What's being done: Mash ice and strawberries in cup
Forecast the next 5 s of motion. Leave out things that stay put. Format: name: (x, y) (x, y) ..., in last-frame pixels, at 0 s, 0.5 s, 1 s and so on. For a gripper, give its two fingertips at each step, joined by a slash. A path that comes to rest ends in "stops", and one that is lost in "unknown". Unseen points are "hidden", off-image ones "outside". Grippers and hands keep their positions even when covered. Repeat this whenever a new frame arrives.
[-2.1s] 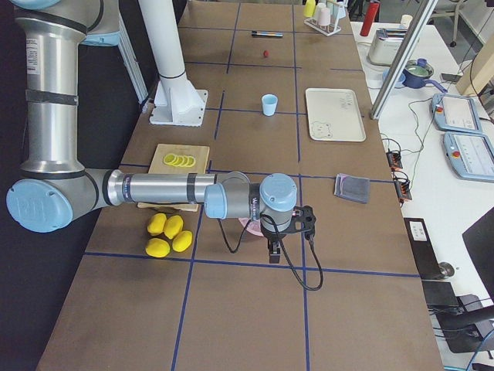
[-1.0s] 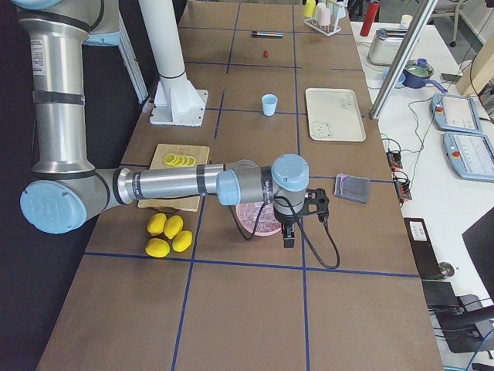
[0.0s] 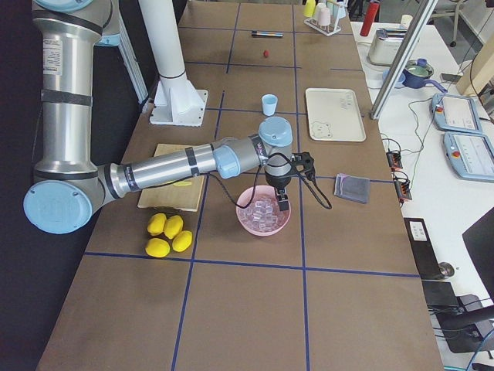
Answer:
clear ice cube: (262, 218) (262, 218) (262, 218) (262, 218) (262, 218) (262, 218) (261, 218) (261, 217) (261, 216) (268, 184) (276, 147)
robot's right gripper: (277, 188)/(282, 209) (267, 195)/(271, 212) (262, 201)/(266, 215) (260, 204)/(264, 218) (258, 206)/(262, 219) (257, 209)/(260, 221) (256, 211)/(260, 223) (256, 211)/(259, 222) (257, 214)/(258, 218) (260, 201)/(261, 206) (276, 156)/(278, 160)

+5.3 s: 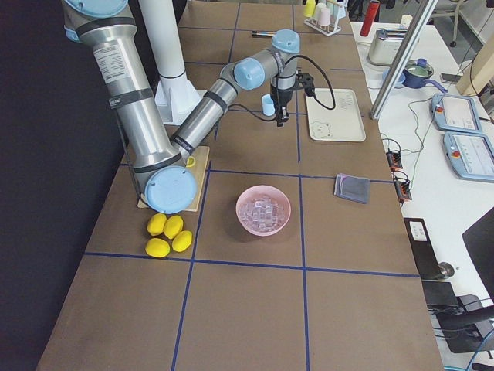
clear ice cube: (281, 124) (272, 98) (271, 94) (270, 93) (270, 92) hidden hidden hidden hidden hidden hidden
robot's right gripper: (279, 123)/(280, 127) (271, 96)/(272, 99) (268, 90)/(269, 93) (268, 91)/(269, 94) (269, 90)/(269, 93) (269, 88)/(270, 95) (269, 86)/(270, 93) (275, 77)/(276, 88) (283, 85)/(283, 99) (275, 125)/(275, 143) (262, 165)/(262, 186)

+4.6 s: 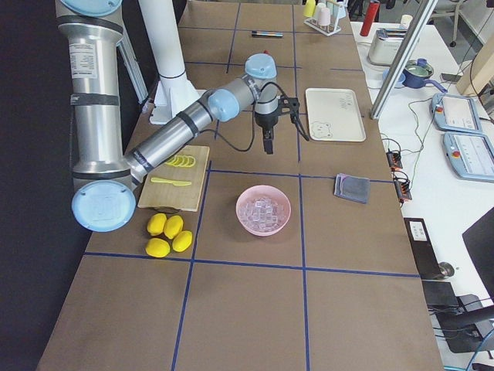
clear ice cube: (255, 213) (255, 213) (255, 213) (255, 213) (255, 213) (255, 213) (255, 213) (255, 213) (257, 206) (260, 188) (267, 146)
robot's right gripper: (270, 135)/(270, 154) (262, 173)/(262, 194) (261, 189)/(260, 209) (258, 192)/(257, 209) (257, 194)/(257, 210) (256, 196)/(256, 212) (256, 198)/(256, 212) (256, 201)/(255, 214) (256, 202)/(256, 209) (260, 189)/(260, 194) (274, 145)/(274, 150)

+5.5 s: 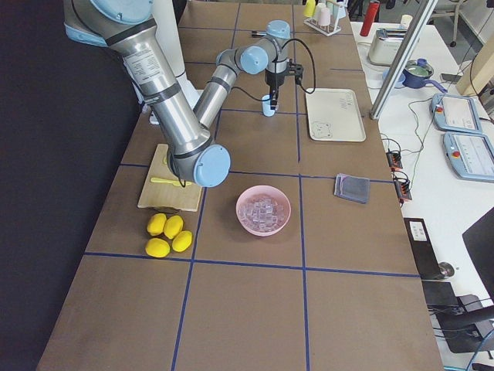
clear ice cube: (273, 107) (272, 103) (270, 98) (269, 93) hidden hidden hidden hidden hidden hidden hidden
robot's right gripper: (273, 108)/(273, 111) (270, 94)/(270, 97) (268, 93)/(268, 95) (269, 92)/(269, 94) (269, 92)/(269, 96) (270, 90)/(269, 96) (280, 83)/(279, 94) (290, 104)/(292, 118) (285, 155)/(287, 174) (275, 190)/(277, 210) (271, 198)/(273, 219)

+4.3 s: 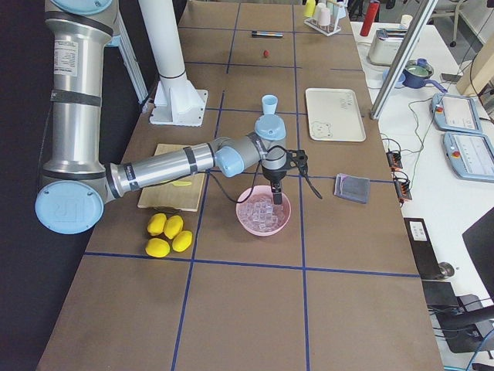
clear ice cube: (271, 213) (271, 213) (271, 213) (271, 213) (271, 213) (271, 213) (270, 212) (270, 209) (273, 180) (275, 144) (271, 108)
robot's right gripper: (276, 183)/(278, 203) (273, 196)/(275, 217) (268, 197)/(270, 217) (267, 199)/(269, 216) (268, 200)/(271, 216) (268, 204)/(269, 216) (267, 205)/(269, 216) (267, 207)/(268, 212) (269, 180)/(270, 185) (276, 138)/(277, 142) (271, 105)/(271, 108)

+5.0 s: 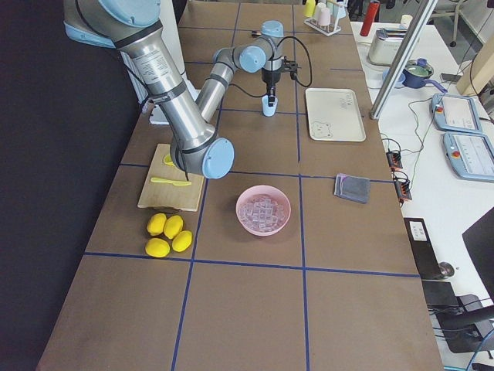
clear ice cube: (271, 105) (270, 100) (268, 96) (267, 96) hidden hidden hidden hidden hidden hidden hidden
robot's left gripper: outside outside outside outside outside outside outside (289, 2)/(288, 9) (285, 22)/(285, 29) (275, 37)/(275, 45) (269, 46)/(270, 53)
robot's right gripper: (270, 104)/(271, 107) (270, 94)/(270, 97) (267, 95)/(267, 98) (267, 95)/(267, 97) (267, 94)/(267, 98) (267, 94)/(268, 97) (268, 89)/(268, 97) (273, 79)/(274, 91) (291, 78)/(290, 92) (304, 96)/(306, 112) (311, 115)/(316, 133)

